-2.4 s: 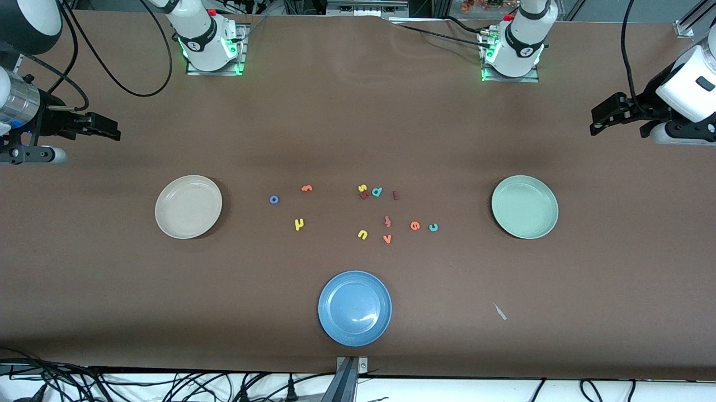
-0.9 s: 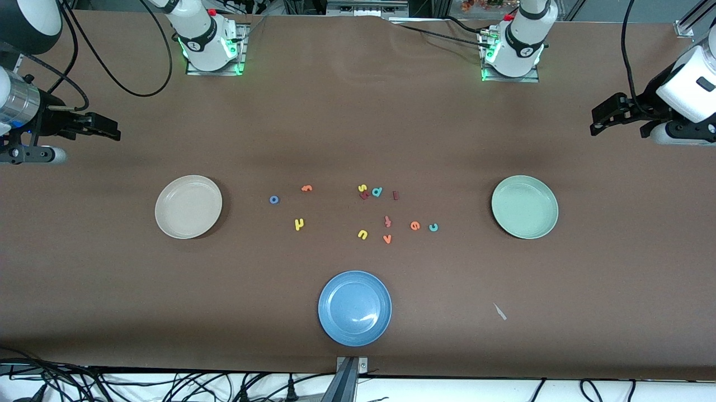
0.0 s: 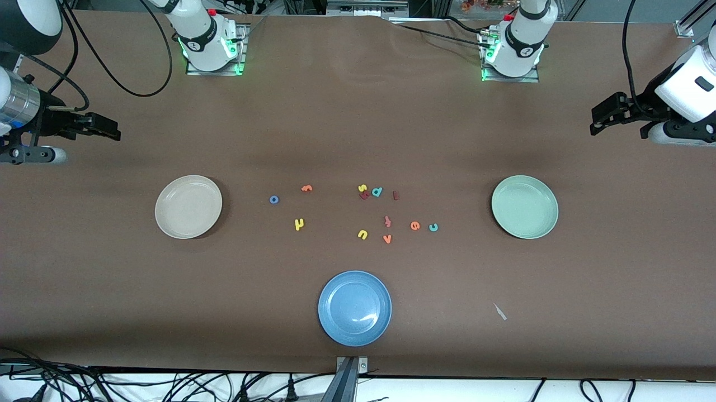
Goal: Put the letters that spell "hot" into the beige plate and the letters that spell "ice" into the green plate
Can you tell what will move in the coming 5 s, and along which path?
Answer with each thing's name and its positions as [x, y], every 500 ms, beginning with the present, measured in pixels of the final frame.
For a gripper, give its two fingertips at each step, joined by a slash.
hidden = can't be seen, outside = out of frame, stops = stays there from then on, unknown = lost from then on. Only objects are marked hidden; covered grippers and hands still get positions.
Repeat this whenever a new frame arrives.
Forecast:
robot's left gripper: [592, 131]/[639, 134] [592, 131]/[638, 134] [592, 131]/[638, 134] [592, 130]/[638, 134] [583, 127]/[628, 131] [516, 124]/[557, 135] [472, 171]/[507, 183] [430, 203]/[459, 215] [420, 211]/[447, 223] [423, 221]/[443, 231] [429, 225]/[437, 229]
robot's right gripper: [77, 136]/[118, 137] [77, 136]/[118, 137] [77, 136]/[118, 137] [77, 136]/[118, 137] [96, 148]/[135, 148] [151, 167]/[186, 171] [218, 183]/[249, 190] [256, 188]/[284, 198] [258, 193]/[284, 203] [260, 193]/[284, 202] [264, 195]/[281, 201]

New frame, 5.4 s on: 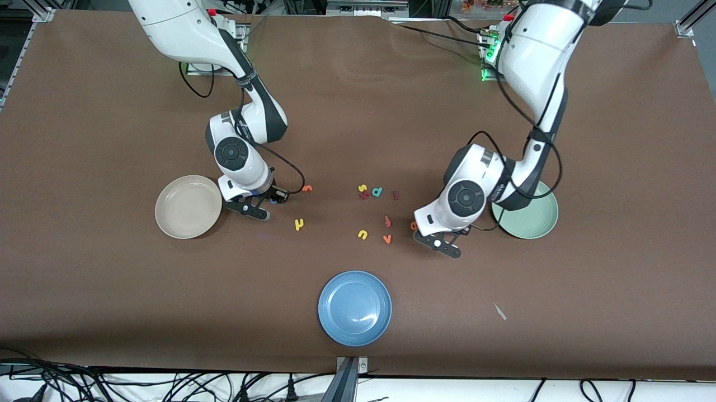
blue letter o: [274, 200] [274, 200] [274, 200] [250, 197] [226, 195] [202, 192] hidden [201, 192] stops
robot's left gripper: [437, 223]/[445, 226] [503, 212]/[512, 215] [523, 210]/[530, 213] [511, 207]/[534, 217] [472, 204]/[499, 222] [426, 206]/[456, 217] [415, 222]/[444, 230] [402, 222]/[427, 227] [406, 224]/[422, 227] [411, 226]/[419, 227] [422, 224]/[431, 225]
robot's right gripper: [268, 197]/[279, 201] [270, 198]/[277, 201] [270, 198]/[277, 201] [248, 195]/[256, 197] [192, 187]/[201, 187] [183, 189]/[201, 188] [210, 187]/[238, 191] [256, 180]/[280, 194] [277, 180]/[293, 201] [291, 178]/[305, 200] [297, 179]/[310, 200]

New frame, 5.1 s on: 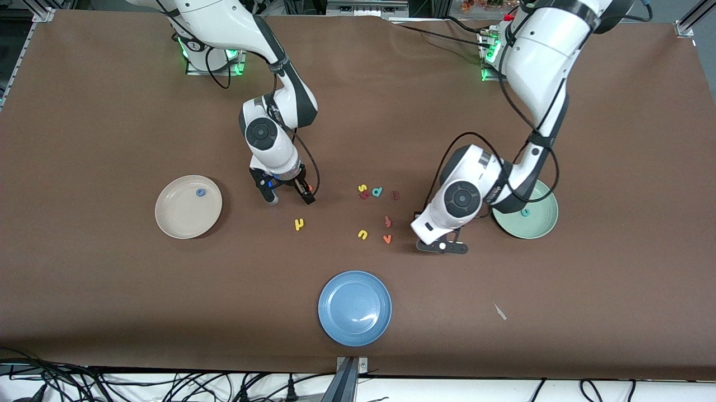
orange letter t: [307, 188] hidden hidden hidden [305, 189] [281, 191] [236, 187] [188, 181] [191, 192] hidden hidden
robot's left gripper: [429, 222]/[438, 223] [471, 216]/[480, 216] [506, 211]/[515, 212] [502, 204]/[515, 205] [466, 203]/[498, 208] [421, 202]/[451, 201] [404, 207]/[432, 204] [395, 206]/[419, 202] [387, 197]/[405, 194] [394, 196]/[397, 195] [414, 202]/[416, 201]
robot's right gripper: [297, 178]/[310, 200] [302, 179]/[313, 196] [308, 183]/[314, 192] [310, 186]/[313, 190] [310, 186]/[313, 190] [297, 187]/[301, 191] [239, 181]/[244, 185] [187, 175]/[193, 177] [185, 183]/[204, 190] [234, 192]/[261, 202] [274, 203]/[302, 210]

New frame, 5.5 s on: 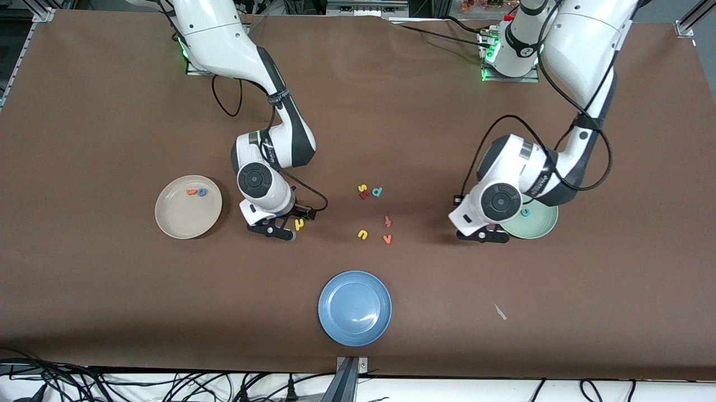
yellow letter h: [299, 224] [299, 224] [299, 224] [299, 224] [299, 224] [291, 224] [261, 215] [213, 196] [186, 193] [185, 197] [183, 201]
robot's left gripper: [472, 201]/[474, 202] [509, 198]/[511, 198] [506, 199]/[521, 200] [504, 198]/[542, 199] [538, 180]/[584, 183] [554, 175]/[597, 179] [579, 160]/[627, 167] [580, 151]/[626, 158] [576, 145]/[621, 152] stops
robot's right gripper: [279, 210]/[307, 217] [281, 214]/[309, 220] [282, 216]/[308, 219] [288, 219]/[306, 220] [294, 220]/[302, 221] [294, 219]/[302, 220] [250, 214]/[258, 214] [206, 188]/[214, 187] [175, 187]/[194, 185] [183, 183]/[213, 182] [165, 182]/[197, 178]

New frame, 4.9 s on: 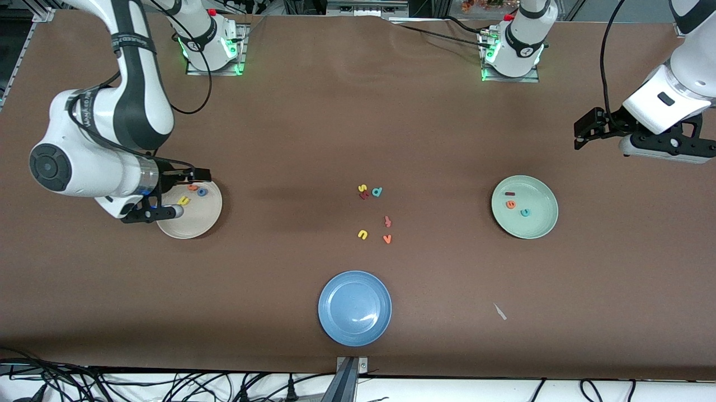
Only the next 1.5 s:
robot's right gripper: [176, 182]/[208, 178] [102, 167]/[141, 162] [63, 134]/[106, 131] [74, 128]/[115, 126]

